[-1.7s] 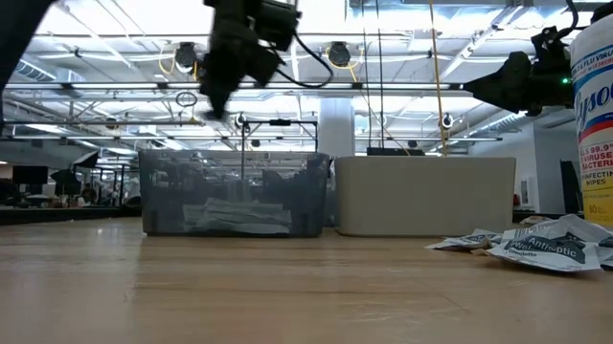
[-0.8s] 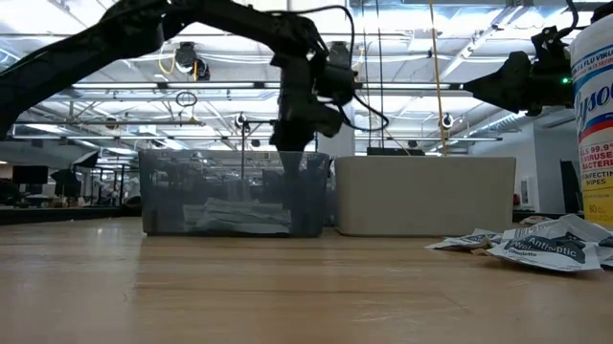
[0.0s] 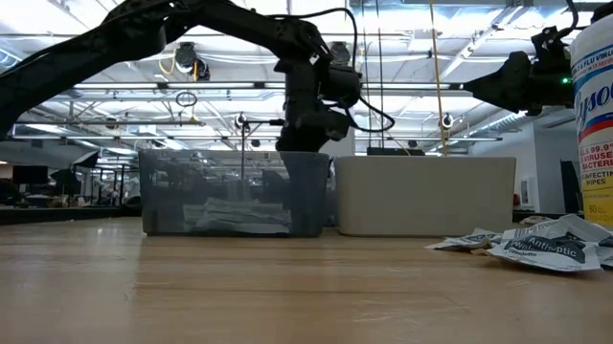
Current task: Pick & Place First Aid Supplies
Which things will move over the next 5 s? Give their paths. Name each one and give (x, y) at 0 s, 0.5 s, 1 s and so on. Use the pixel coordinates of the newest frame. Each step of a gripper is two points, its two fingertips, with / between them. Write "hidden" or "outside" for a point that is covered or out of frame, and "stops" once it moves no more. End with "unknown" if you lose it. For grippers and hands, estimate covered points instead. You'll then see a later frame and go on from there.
robot's left gripper: (298, 186)/(306, 183) (275, 142)/(295, 135) (254, 128)/(274, 117) (140, 123)/(156, 107) outside outside outside outside outside outside outside

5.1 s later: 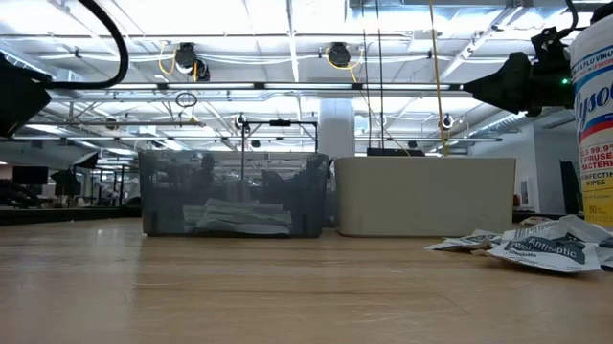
robot's left gripper: outside outside outside outside outside outside (157, 118)/(157, 118) (276, 147)/(276, 147) (303, 199)/(303, 199) (303, 199)/(313, 197) (274, 150)/(296, 144)

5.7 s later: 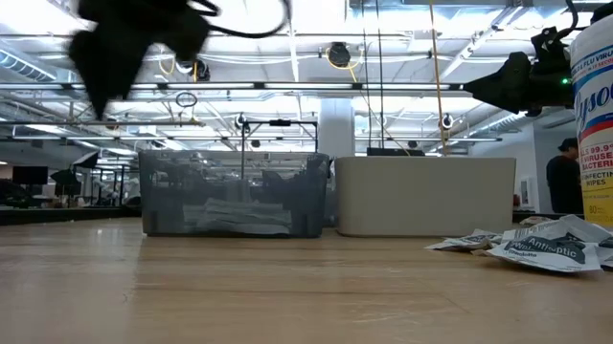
small beige packet: hidden hidden hidden hidden hidden (32, 123) (178, 115) (267, 142) hidden hidden hidden
robot's left gripper: (106, 126)/(130, 109) outside outside outside outside (23, 115)/(23, 115) (194, 114)/(194, 114) (288, 150)/(288, 150) (308, 188)/(309, 188) (286, 170)/(304, 166) (258, 136)/(284, 130)

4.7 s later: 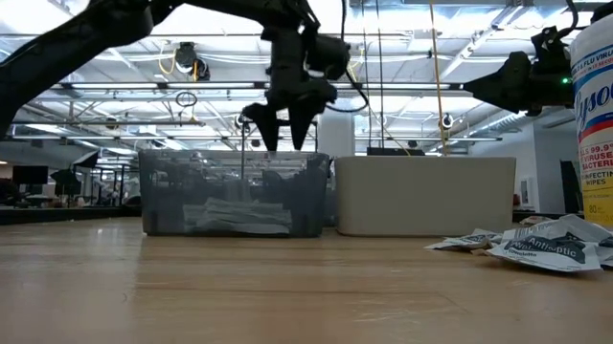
small gray packet: hidden hidden hidden hidden hidden hidden hidden hidden hidden (189, 86) (250, 117)
robot's left gripper: (273, 156)/(296, 151) (234, 128)/(260, 119) (104, 116)/(126, 104) outside outside outside outside outside outside (196, 100)/(196, 99) (289, 137)/(289, 137)

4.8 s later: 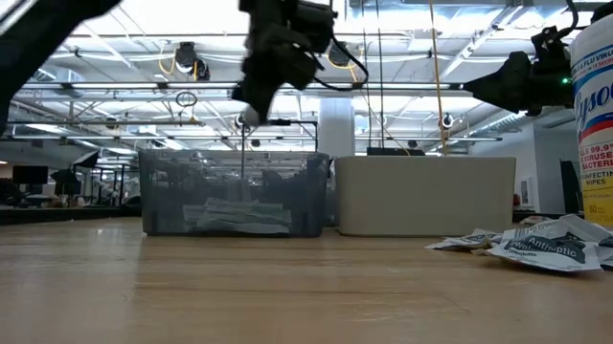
robot's left gripper: (257, 124)/(258, 124) (303, 174)/(303, 174) (307, 199)/(311, 198) (297, 179)/(317, 171) (286, 144)/(312, 130) (228, 119)/(257, 92) (34, 111)/(45, 78) outside outside outside outside

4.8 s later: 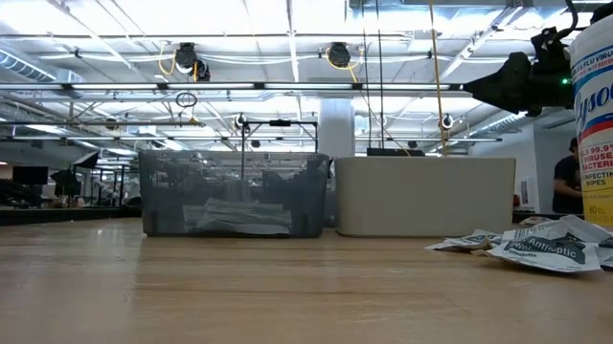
small printed packet: hidden hidden hidden hidden (62, 70) (165, 110) (267, 150) hidden hidden hidden hidden
robot's left gripper: outside outside outside outside (98, 86)/(107, 73) (222, 120)/(231, 113) (305, 148)/(313, 144) (309, 193)/(317, 191) (306, 196)/(322, 192) (294, 167)/(318, 157) (288, 138)/(316, 123)

